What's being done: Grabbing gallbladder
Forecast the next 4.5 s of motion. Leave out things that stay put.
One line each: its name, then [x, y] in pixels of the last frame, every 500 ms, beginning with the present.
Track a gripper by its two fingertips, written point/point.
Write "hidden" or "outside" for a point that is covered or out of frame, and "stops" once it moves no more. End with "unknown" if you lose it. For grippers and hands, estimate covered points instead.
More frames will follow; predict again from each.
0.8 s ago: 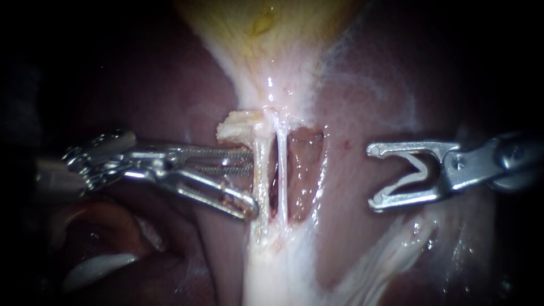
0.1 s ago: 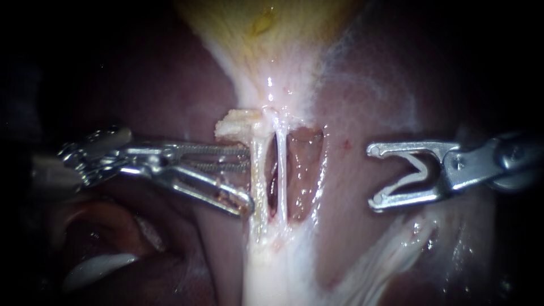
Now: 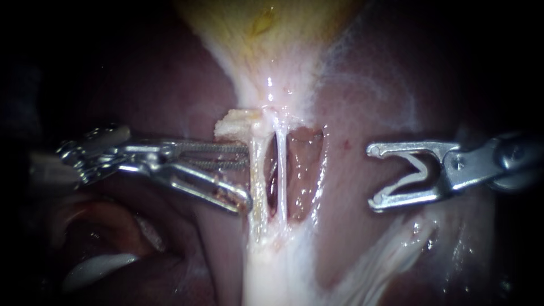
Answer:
left gripper: [252, 156]/[248, 207] [243, 133]/[237, 183] [228, 111]/[222, 160] [238, 107]/[236, 158] [247, 109]/[248, 152] [255, 122]/[256, 141] [256, 129]/[258, 139] [243, 122]/[244, 132] [230, 114]/[231, 123] [222, 110]/[223, 119]

